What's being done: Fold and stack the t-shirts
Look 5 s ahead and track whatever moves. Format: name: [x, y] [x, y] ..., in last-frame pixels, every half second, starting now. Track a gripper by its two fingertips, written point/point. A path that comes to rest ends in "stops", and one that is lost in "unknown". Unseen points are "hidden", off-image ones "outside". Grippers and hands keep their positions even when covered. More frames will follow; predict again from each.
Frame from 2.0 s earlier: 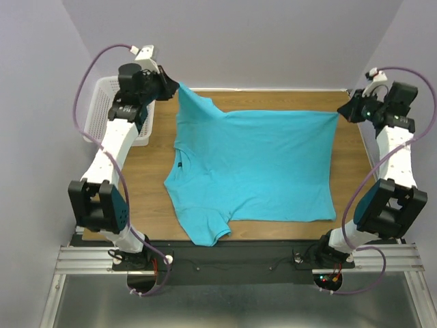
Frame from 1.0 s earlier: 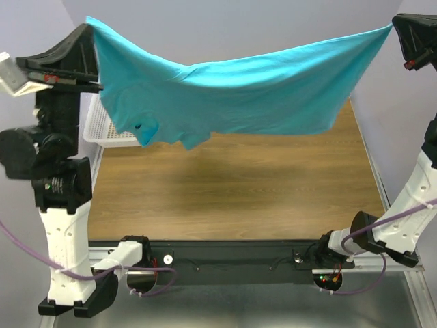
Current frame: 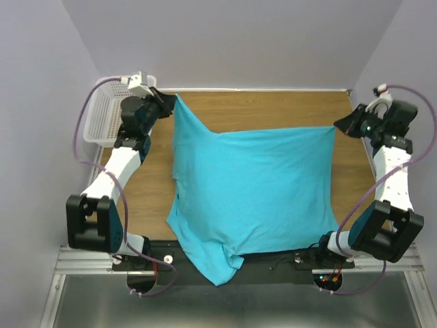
robot's left gripper: [175, 95]/[175, 95] [192, 106]/[192, 106] [194, 101]/[194, 101] [193, 104]/[193, 104] [190, 105]/[190, 105] [189, 111]/[189, 111] [186, 114]/[186, 114] [183, 121]/[183, 121] [181, 123]/[181, 123] [181, 128]/[181, 128] [180, 131]/[180, 131]
robot's right gripper: [335, 122]/[335, 122] [326, 131]/[326, 131] [326, 123]/[326, 123] [325, 122]/[325, 122] [326, 124]/[326, 124] [327, 127]/[327, 127] [330, 130]/[330, 130] [331, 130]/[331, 130] [332, 132]/[332, 132] [331, 134]/[331, 134] [332, 137]/[332, 137]

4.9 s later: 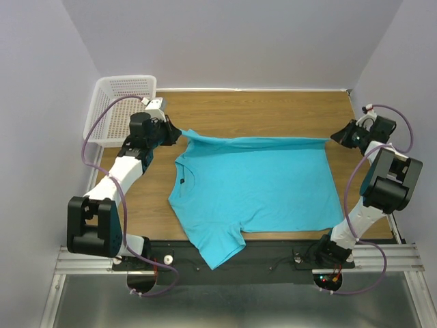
robot's left gripper: [180, 131]/[180, 131] [180, 138]/[180, 138] [181, 141]/[181, 141] [180, 141]/[180, 141] [180, 141]/[180, 141] [179, 141]/[179, 141] [179, 141]/[179, 141] [179, 142]/[179, 142] [180, 143]/[180, 143] [182, 145]/[182, 145] [183, 146]/[183, 146]
robot's right gripper: [332, 136]/[332, 136] [332, 137]/[332, 137] [332, 140]/[332, 140] [331, 149]/[331, 149] [331, 150]/[331, 150] [333, 150]/[333, 150] [331, 154]/[331, 154] [332, 157]/[332, 157] [331, 159]/[331, 159] [328, 158]/[334, 160] [332, 146]/[341, 148]

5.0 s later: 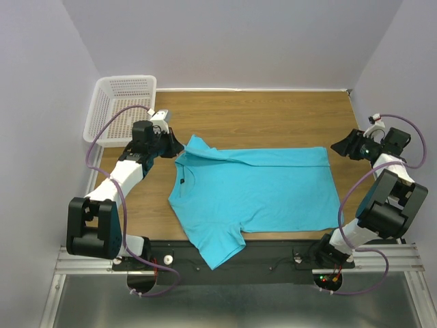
robot's left gripper: [183, 147]/[183, 147] [182, 154]/[182, 154] [168, 161]/[182, 159] [181, 138]/[193, 135] [187, 139]/[196, 137] [192, 137]/[196, 136] [193, 139]/[193, 139] [184, 143]/[189, 142] [178, 164]/[184, 162] [178, 171]/[184, 168] [181, 168]/[181, 167]

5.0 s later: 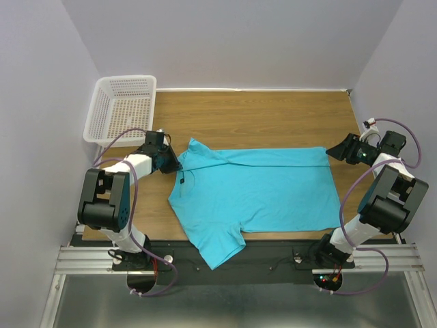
robot's left gripper: [180, 168]/[182, 167] [181, 163]/[181, 163] [186, 177]/[186, 177] [194, 180]/[194, 180] [199, 182]/[199, 182] [205, 184]/[205, 184] [199, 186]/[207, 182] [178, 153]/[189, 147] [184, 150]/[192, 145] [187, 152]/[190, 150] [189, 151]/[189, 151]
robot's right gripper: [327, 151]/[334, 153] [327, 151]/[334, 153] [327, 151]/[334, 153] [327, 151]/[334, 153] [327, 151]/[334, 153] [327, 151]/[334, 153] [327, 151]/[334, 153] [326, 151]/[334, 153] [326, 151]/[334, 153] [326, 151]/[333, 153] [326, 158]/[331, 161]

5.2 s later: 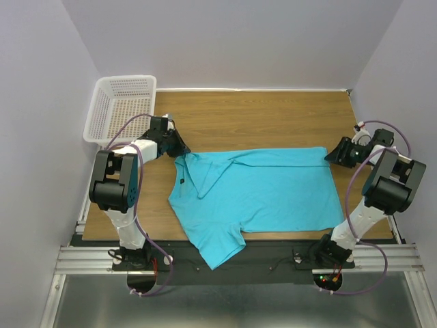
robot's left gripper: [189, 151]/[189, 151] [190, 150]/[190, 150] [190, 150]/[190, 150] [187, 147]/[187, 147] [180, 149]/[181, 149] [172, 153]/[178, 149] [177, 145]/[184, 143] [177, 149]/[183, 146] [181, 149]/[182, 149] [180, 151]/[180, 151] [176, 152]/[176, 152]

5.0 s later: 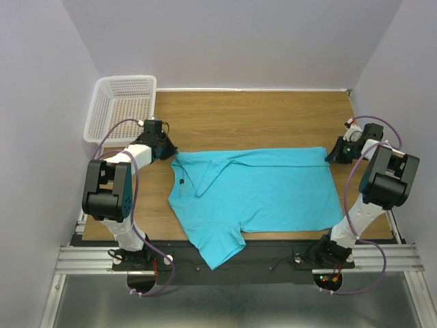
robot's left gripper: [176, 152]/[176, 152] [168, 153]/[175, 148] [186, 149]/[194, 147] [206, 156]/[214, 157] [210, 160]/[217, 161] [214, 164]/[214, 164] [217, 165]/[217, 165] [225, 177]/[225, 177] [234, 182]/[234, 182] [222, 170]/[232, 172] [177, 159]/[188, 156]

